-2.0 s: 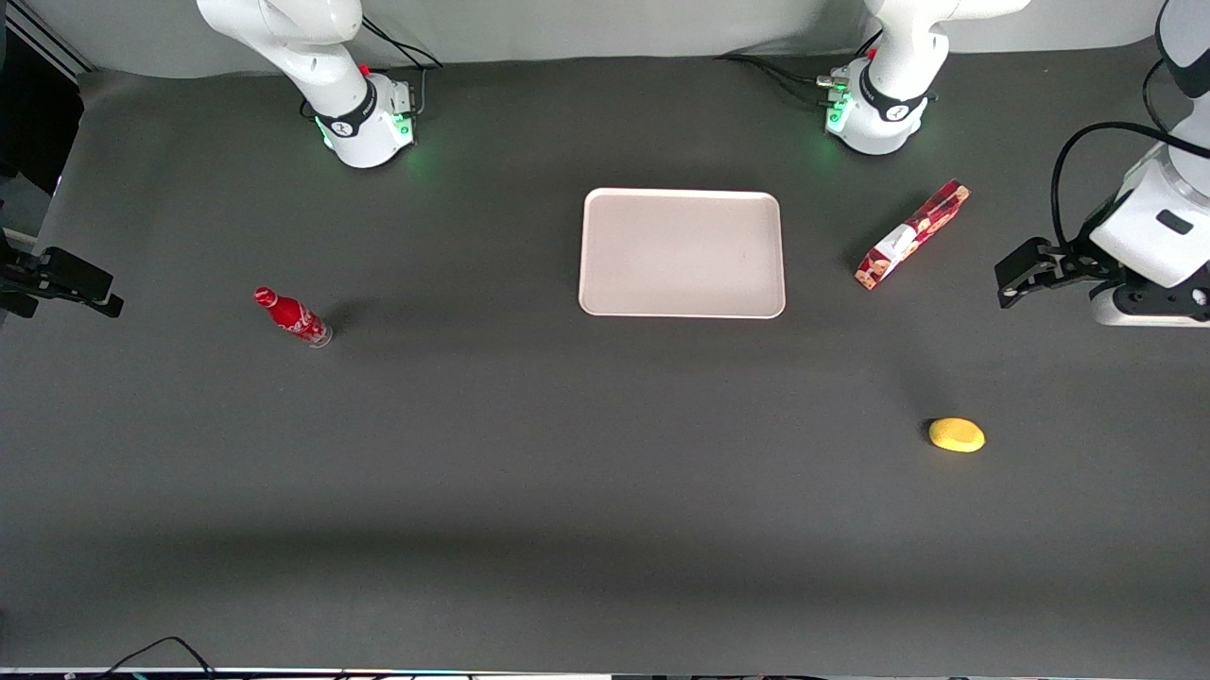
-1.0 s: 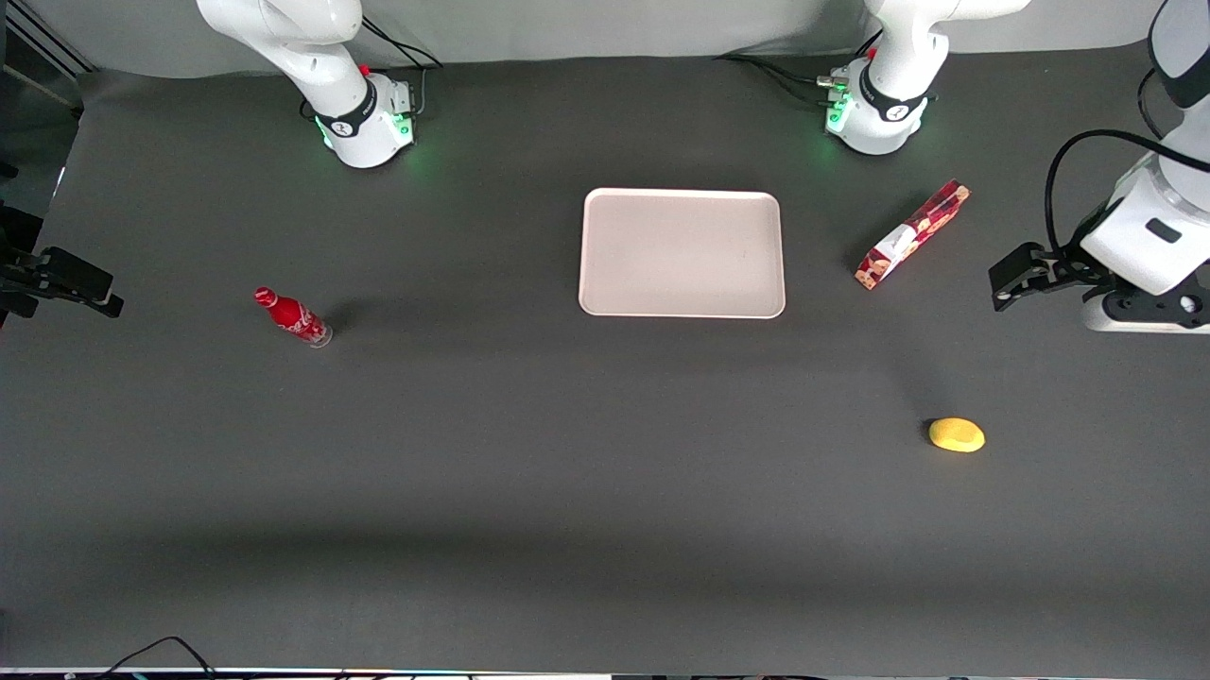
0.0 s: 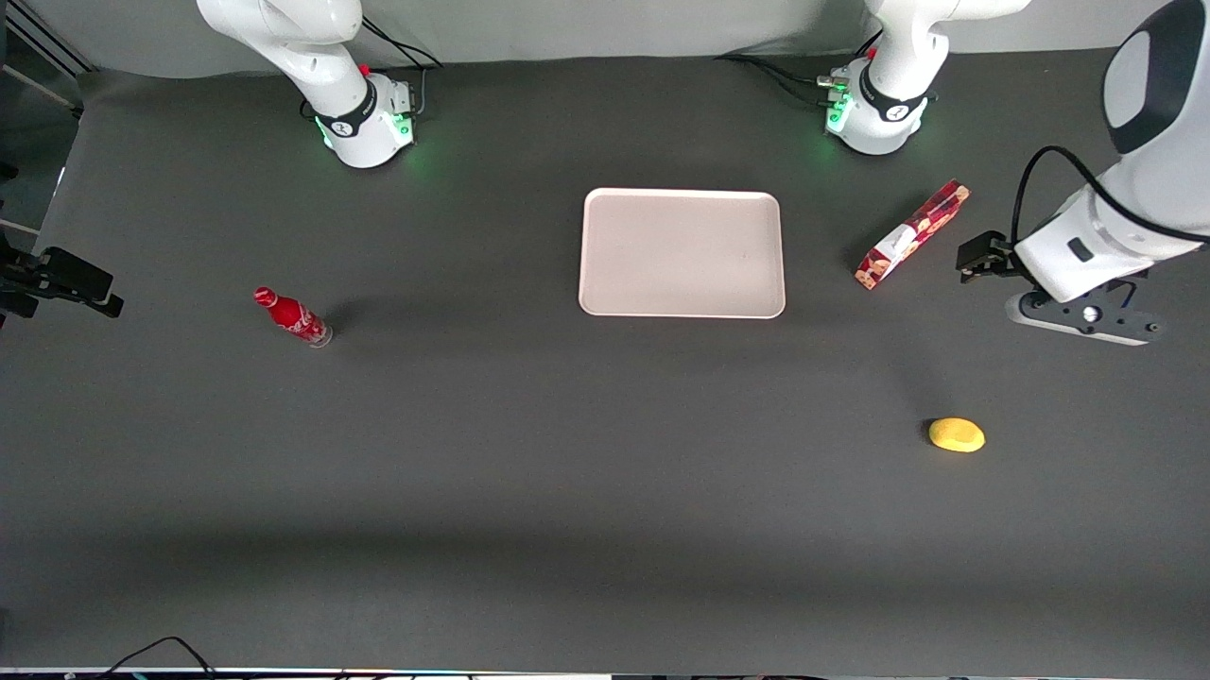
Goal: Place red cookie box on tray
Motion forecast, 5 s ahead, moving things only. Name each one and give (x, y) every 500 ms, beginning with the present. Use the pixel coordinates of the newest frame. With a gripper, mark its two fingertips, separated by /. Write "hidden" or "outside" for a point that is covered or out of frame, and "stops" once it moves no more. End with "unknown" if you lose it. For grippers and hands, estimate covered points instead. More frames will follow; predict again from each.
gripper: (968, 274)/(1043, 288) (949, 245)/(1012, 262) (924, 232)/(978, 250) (911, 230)/(959, 249) (900, 227)/(943, 249) (906, 221)/(950, 244) (967, 206)/(1022, 233) (1013, 138)/(1081, 171) (987, 176)/(1046, 209) (951, 210)/(994, 243) (925, 196)/(962, 229)

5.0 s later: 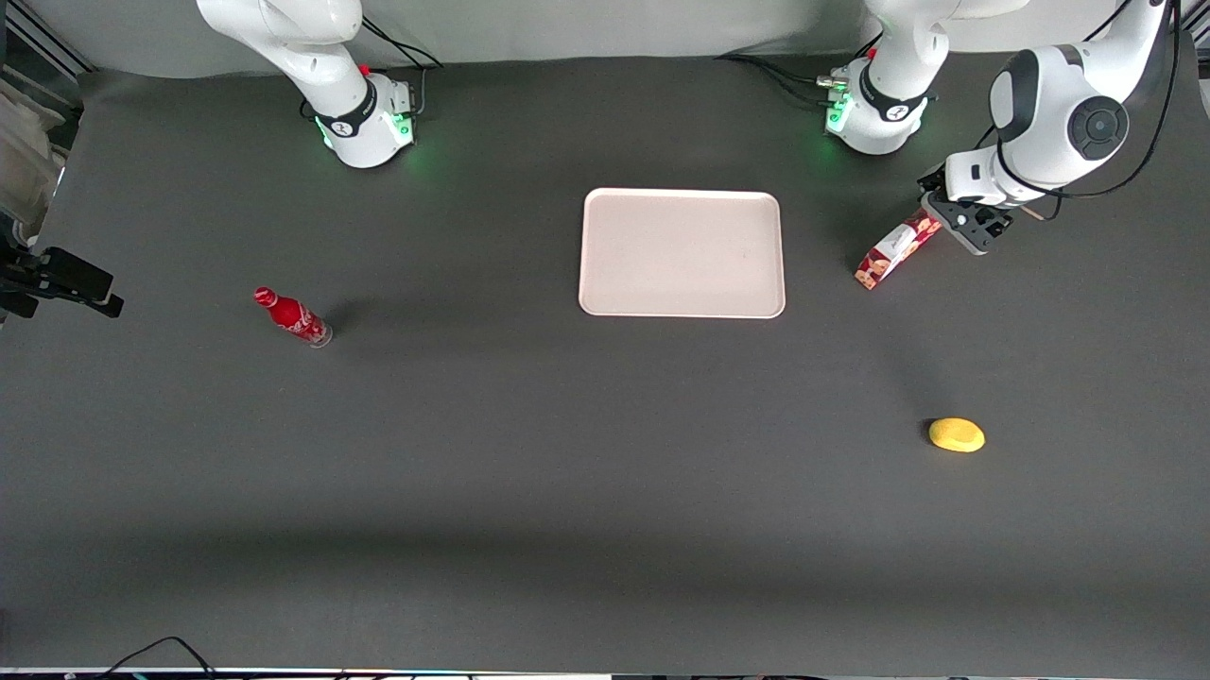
red cookie box: (911, 234) (911, 234) (911, 234) (912, 235) (924, 252) (975, 272) (1038, 258) (945, 251) (819, 238) (765, 250) (761, 251)
gripper: (924, 196)/(961, 229) (914, 203)/(950, 236) (905, 202)/(937, 235) (905, 216)/(922, 234) (920, 239)/(923, 242) (978, 258)/(982, 261) (1045, 237)/(1050, 241) (941, 230)/(947, 232) (795, 217)/(800, 217) (755, 240)/(759, 240) (758, 239)/(762, 239)

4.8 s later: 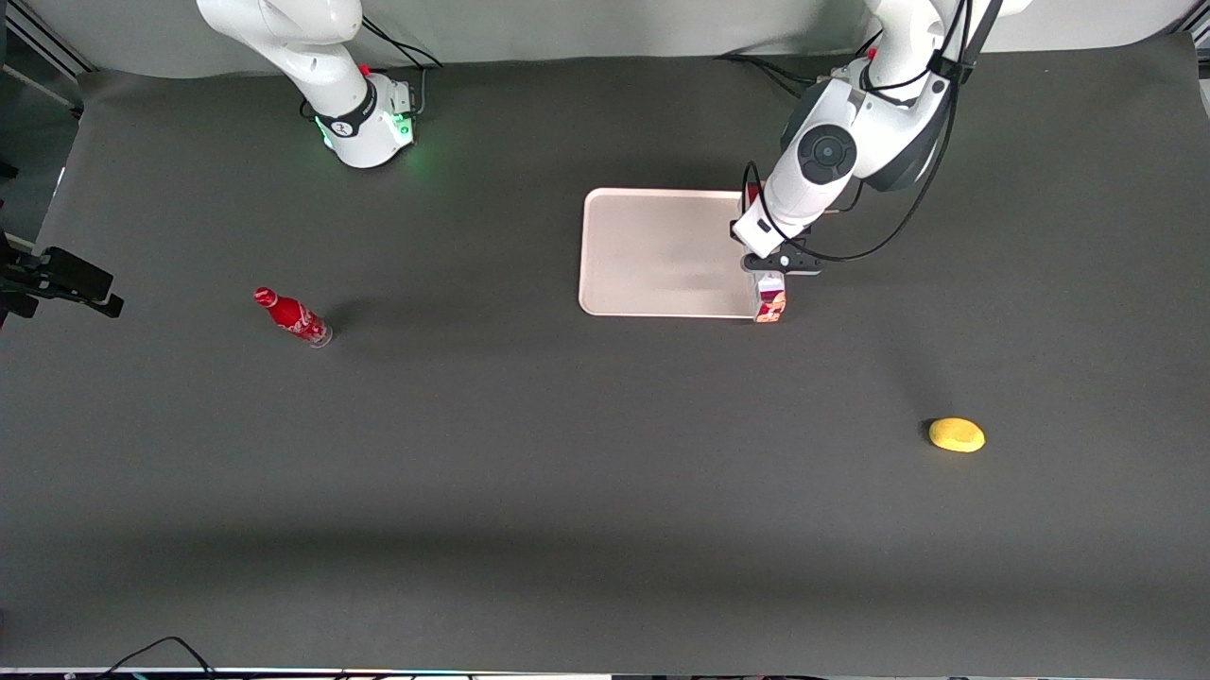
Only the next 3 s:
gripper: (757, 243)/(761, 243) (752, 238)/(756, 238) (749, 237)/(754, 237) (734, 236)/(770, 238) (729, 237)/(775, 239) (741, 238)/(794, 242) (899, 261)/(971, 262)

